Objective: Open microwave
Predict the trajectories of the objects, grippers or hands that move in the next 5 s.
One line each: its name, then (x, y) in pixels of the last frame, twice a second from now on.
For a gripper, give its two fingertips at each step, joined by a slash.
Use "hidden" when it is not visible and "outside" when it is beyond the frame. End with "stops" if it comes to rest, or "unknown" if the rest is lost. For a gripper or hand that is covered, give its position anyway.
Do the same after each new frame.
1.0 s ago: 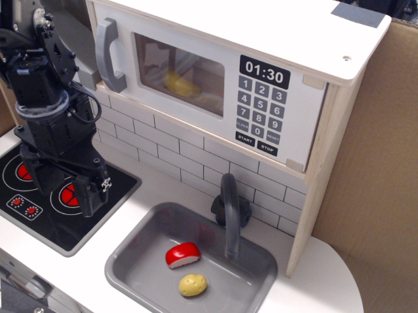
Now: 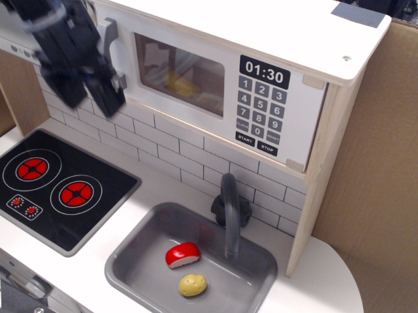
white microwave door: (201, 85) (201, 85) (201, 85) (200, 86) (199, 87) (190, 98) (190, 98) (190, 98) (190, 98) (186, 106) (176, 132)
black robot gripper: (73, 106)/(110, 116) (64, 73)/(101, 80) (88, 67)/(124, 72) (91, 68)/(107, 72) (87, 70)/(101, 74) (49, 95)/(64, 101) (0, 73)/(8, 83) (0, 27)/(8, 34) (22, 49)/(64, 42) (45, 86)/(83, 76) (52, 151)/(90, 138)

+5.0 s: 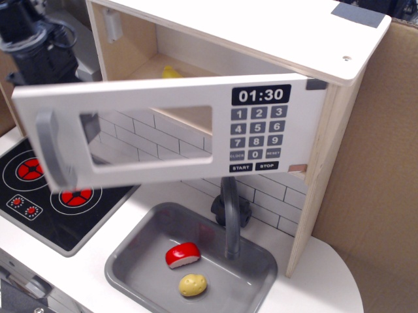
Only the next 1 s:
white microwave door: (176, 132) (180, 173) (193, 201)
black robot gripper: (52, 151)/(90, 138) (71, 202)/(115, 197) (116, 203)/(159, 194)

